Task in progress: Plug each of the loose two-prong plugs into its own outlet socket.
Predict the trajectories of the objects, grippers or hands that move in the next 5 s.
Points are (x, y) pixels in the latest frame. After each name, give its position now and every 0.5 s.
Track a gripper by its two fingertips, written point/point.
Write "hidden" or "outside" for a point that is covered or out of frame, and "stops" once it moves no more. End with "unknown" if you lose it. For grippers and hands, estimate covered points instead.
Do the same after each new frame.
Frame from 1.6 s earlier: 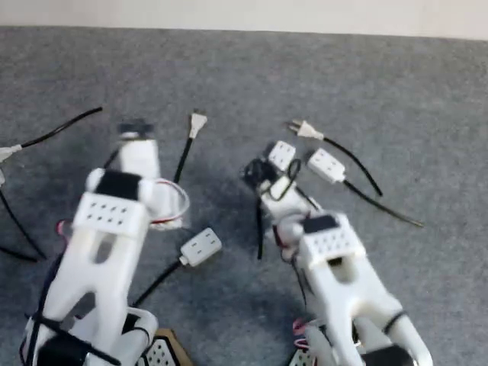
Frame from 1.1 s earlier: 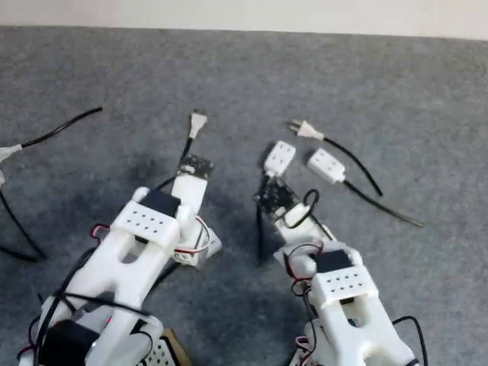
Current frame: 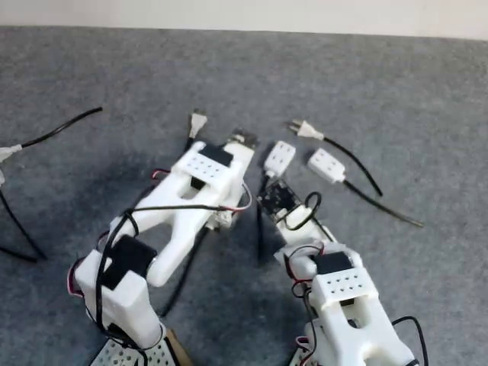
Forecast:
left gripper: (212, 206)/(232, 216) (185, 200)/(203, 207) (159, 194)/(175, 198) (174, 194)/(184, 195) (195, 200)/(206, 202) (200, 200)/(210, 203) (204, 204)/(213, 208) (185, 194)/(194, 197) (199, 200)/(209, 203) (200, 201)/(210, 204) (186, 198)/(196, 200)
right gripper: (274, 242)/(284, 233) (260, 226)/(271, 217) (247, 211)/(258, 202) (216, 206)/(226, 197) (215, 216)/(225, 207) (213, 207)/(223, 198) (213, 191)/(223, 181) (215, 201)/(225, 192) (216, 196)/(225, 186) (217, 192)/(227, 183) (214, 190)/(224, 181)

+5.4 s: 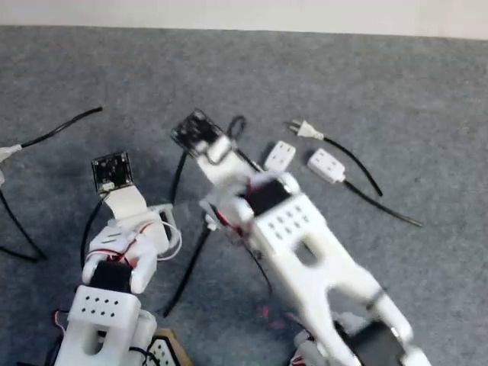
white outlet socket with black cord: (222, 210) (222, 210) (222, 210) (221, 211) (221, 212) (220, 213) (220, 213) (220, 213) (221, 212) (227, 211) (235, 211)
white two-prong plug with black cord: hidden (239, 181) (238, 185) (234, 188) (230, 191) (229, 194) (228, 197) (227, 198) (229, 197) (237, 199) (250, 205)
left gripper: (180, 198)/(190, 201) (178, 197)/(188, 200) (178, 197)/(188, 200) (177, 197)/(187, 199) (177, 197)/(187, 199) (177, 197)/(187, 199) (176, 197)/(186, 199) (176, 197)/(186, 199) (176, 197)/(186, 199) (184, 194)/(196, 198) (204, 187)/(222, 194)
right gripper: (206, 186)/(216, 177) (234, 185)/(245, 177) (233, 188)/(243, 180) (229, 192)/(239, 183) (225, 195)/(236, 187) (224, 198)/(234, 190) (223, 201)/(234, 192) (222, 202)/(232, 193) (219, 196)/(234, 185) (233, 192)/(254, 180) (274, 204)/(295, 196)

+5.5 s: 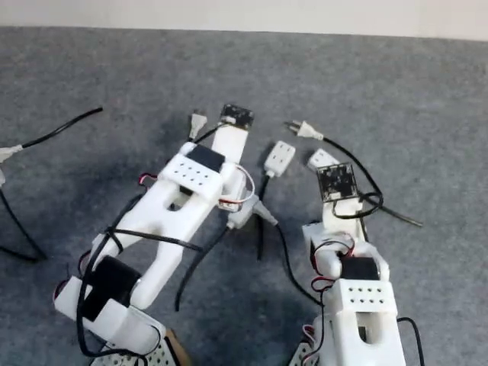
white outlet socket with black cord: (243, 211) (243, 211) (243, 211) (236, 204) (201, 167) (138, 147) (36, 154) (18, 161) stops
white two-prong plug with black cord: (264, 212) (264, 212) (264, 212) (257, 204) (221, 165) (157, 141) (52, 140) (34, 146) stops
left gripper: (224, 180)/(248, 191) (229, 189)/(250, 200) (233, 197)/(252, 209) (229, 197)/(246, 209) (192, 163)/(210, 170) (128, 145)/(148, 147) (26, 154)/(46, 148) (7, 150)/(35, 143) (38, 117)/(67, 113) (130, 114)/(159, 116) (89, 142)/(121, 140)
right gripper: (315, 216)/(336, 212) (314, 216)/(336, 213) (314, 217)/(335, 213) (313, 218)/(334, 214) (309, 219)/(330, 215) (307, 220)/(328, 216) (307, 220)/(328, 216) (312, 218)/(334, 214) (338, 201)/(359, 198) (341, 168)/(362, 158) (319, 166)/(338, 148)

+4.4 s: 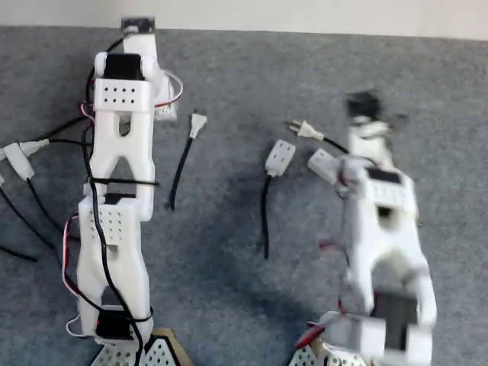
white outlet socket with black cord: (326, 166) (326, 166) (327, 166) (327, 167) (329, 167) (307, 176) hidden (213, 244) (213, 243) stops
left gripper: (140, 105)/(169, 108) (93, 141)/(125, 140) (76, 143)/(109, 140) (76, 143)/(109, 140) (75, 143)/(108, 141) (69, 145)/(102, 142) (62, 148)/(94, 143) (58, 150)/(90, 145) stops
right gripper: (348, 169)/(369, 162) (319, 165)/(339, 148) (318, 170)/(335, 151) (320, 174)/(335, 155) (322, 176)/(335, 159) (301, 184)/(314, 167) (244, 227)/(255, 209) (214, 252)/(222, 233) (221, 236)/(229, 217) (239, 207)/(249, 189) (257, 177)/(268, 160)

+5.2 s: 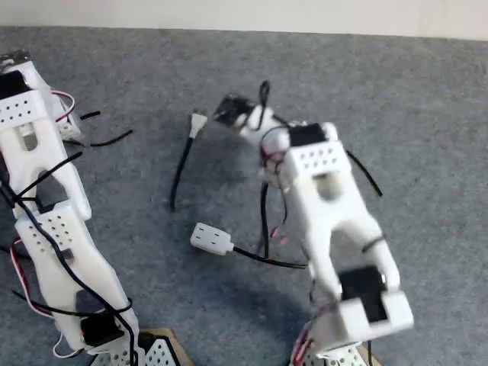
white two-prong plug with black cord: (307, 130) (307, 130) (306, 138) (308, 152) (329, 178) (323, 232) (331, 233) (341, 223) (341, 223) hidden hidden
left gripper: (54, 151)/(86, 146) (62, 159)/(94, 155) (63, 161)/(95, 157) (61, 161)/(93, 158) (58, 163)/(90, 160) (61, 180)/(93, 177) (68, 182)/(100, 180) (74, 180)/(106, 178) (74, 180)/(106, 178) (74, 177)/(106, 176) (75, 164)/(107, 163)
right gripper: (264, 165)/(276, 149) (301, 149)/(315, 132) (306, 149)/(318, 136) (307, 158)/(316, 148) (328, 184)/(337, 174) (322, 239)/(331, 229) (328, 239)/(337, 229) (336, 227)/(345, 217) (338, 227)/(347, 217) (339, 222)/(348, 213) (317, 214)/(327, 204)

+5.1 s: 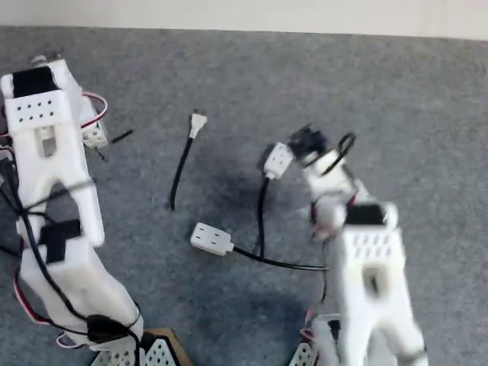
left gripper: (75, 162)/(108, 161) (122, 153)/(145, 151) (188, 218)/(200, 222) (198, 222)/(210, 226) (204, 224)/(215, 228) (203, 224)/(213, 228) (188, 215)/(199, 218) (199, 222)/(209, 226) (148, 196)/(159, 195) (145, 194)/(156, 193) (142, 193)/(152, 190)
right gripper: (313, 212)/(323, 203) (249, 230)/(258, 220) (239, 243)/(249, 234) (225, 239)/(235, 230) (217, 232)/(227, 223) (215, 218)/(225, 209) (209, 228)/(219, 219) (210, 228)/(220, 219) (221, 204)/(232, 195) (223, 210)/(235, 204) (225, 216)/(237, 212)

